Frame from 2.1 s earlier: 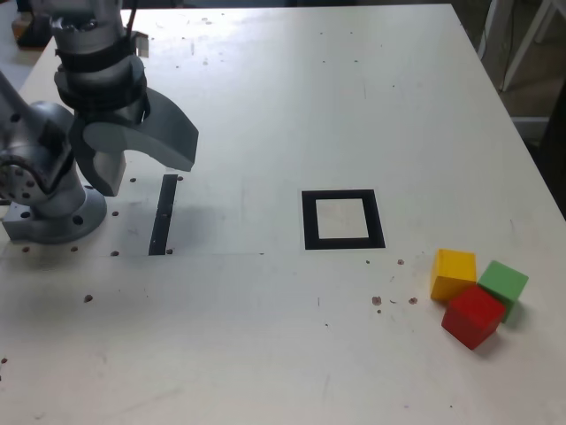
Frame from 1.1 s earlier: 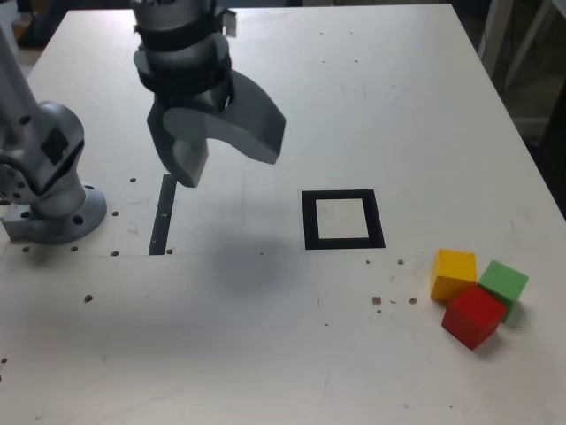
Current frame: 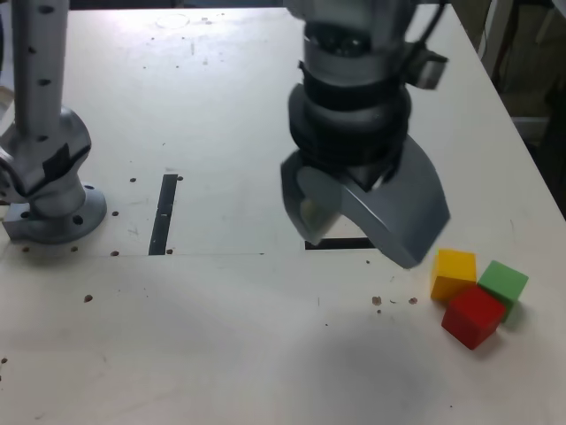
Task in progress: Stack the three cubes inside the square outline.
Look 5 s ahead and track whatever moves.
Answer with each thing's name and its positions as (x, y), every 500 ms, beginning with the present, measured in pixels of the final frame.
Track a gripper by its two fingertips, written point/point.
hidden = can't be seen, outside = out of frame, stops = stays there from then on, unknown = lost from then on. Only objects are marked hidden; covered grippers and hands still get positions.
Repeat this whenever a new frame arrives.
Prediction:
red cube: (473, 317) hidden hidden hidden (473, 317) (474, 318) (475, 319) (476, 319) (466, 297) (454, 271) (441, 244)
gripper: (420, 280)/(335, 231) (467, 360)/(387, 290) (481, 383)/(406, 309) (503, 378)/(429, 309) (491, 391)/(421, 321) (505, 397)/(434, 328) (501, 378)/(435, 316) (490, 367)/(448, 328) (486, 351)/(459, 327) (482, 348)/(459, 327) (451, 278)/(426, 260)

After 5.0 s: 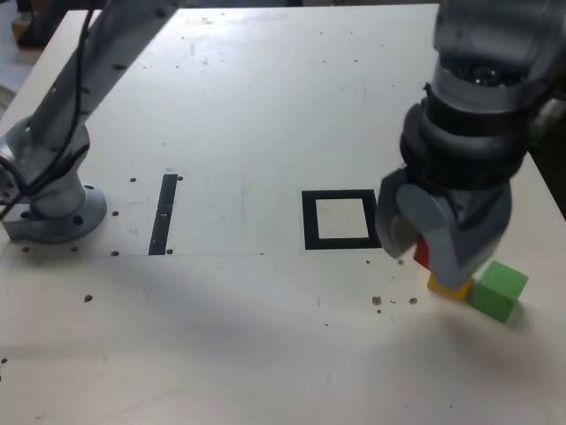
red cube: (441, 244) (397, 211) (352, 177) (344, 182) (343, 191) (339, 198) (339, 206) stops
gripper: (451, 278)/(426, 260) (345, 175)/(320, 165) (345, 177)/(320, 173) (355, 197)/(332, 195) (359, 208)/(336, 207) (353, 214)/(328, 212) (365, 223)/(332, 221) (389, 228)/(320, 220) (379, 205)/(302, 195) (409, 191)/(329, 157) (460, 221)/(402, 167)

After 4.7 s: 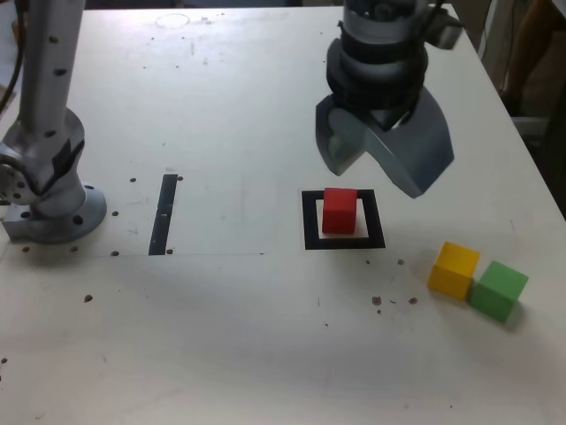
green cube: (499, 290) (499, 290) (499, 290) (499, 290) (499, 290) (499, 290) (499, 290) (501, 295) (501, 295) (505, 298) (509, 301)
gripper: (425, 209)/(354, 164) (459, 230)/(416, 169) (407, 274)/(414, 205) (414, 287)/(443, 221) (415, 295)/(444, 229) (387, 305)/(419, 244) (403, 303)/(435, 241) (433, 327)/(467, 262) (418, 335)/(453, 269) (428, 338)/(458, 279) (433, 338)/(455, 295)

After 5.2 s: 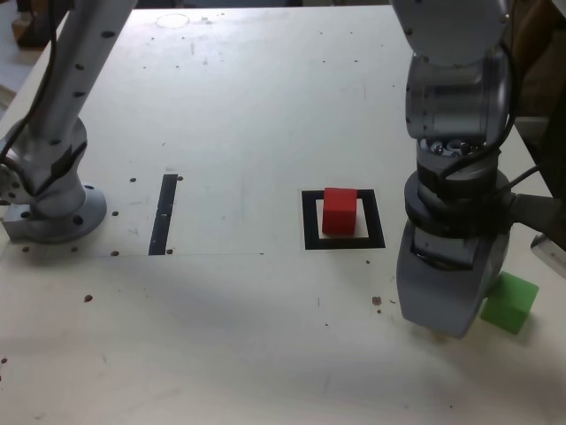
yellow cube: hidden hidden hidden hidden (325, 178) (325, 187) (330, 185) stops
gripper: (435, 339)/(454, 303) (443, 335)/(452, 315) (440, 280)/(437, 258) (363, 194)/(358, 188) (332, 187)/(317, 178) (334, 195)/(311, 190) (346, 203)/(322, 201) (348, 197)/(320, 194) (358, 199)/(319, 194) (385, 203)/(320, 195) (383, 197)/(303, 186)

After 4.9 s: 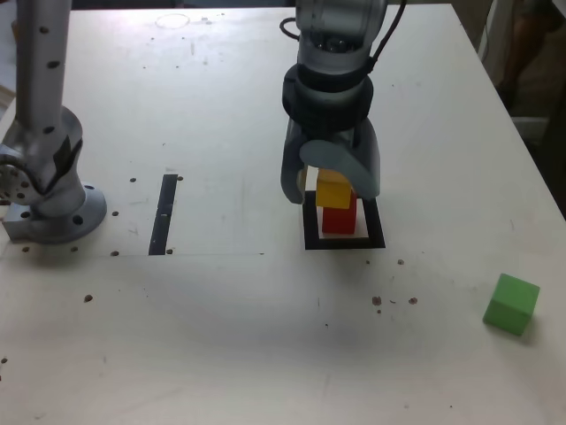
gripper: (383, 199)/(305, 189) (375, 178)/(292, 166) (431, 208)/(348, 183) (540, 229)/(443, 205) outside/(469, 274) (555, 314)/(467, 281) (563, 322)/(477, 292) (550, 336)/(477, 310) (547, 340)/(479, 313) (553, 349)/(485, 319) (536, 358)/(483, 332)

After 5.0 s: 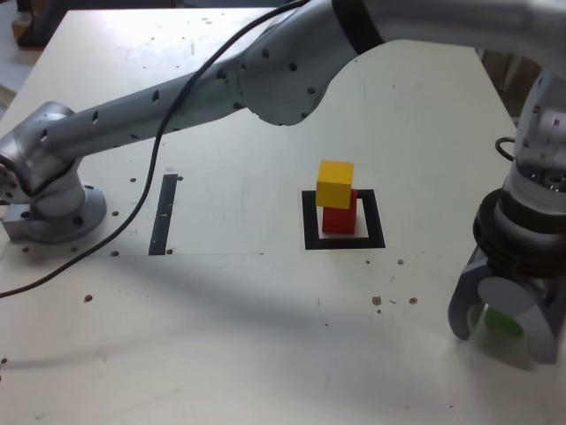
green cube: (510, 306) (510, 302) (492, 272) (408, 201) (324, 130) (313, 119) (324, 129) (334, 144) (335, 152) (334, 157) (335, 158)
gripper: (536, 358)/(483, 332) (533, 340)/(494, 322) (512, 309)/(476, 291) (408, 274)/(372, 253) (330, 174)/(295, 160) (329, 139)/(291, 135) (358, 165)/(322, 163) (355, 170)/(320, 168) (359, 179)/(324, 177) (391, 184)/(316, 179) (367, 144)/(283, 142)

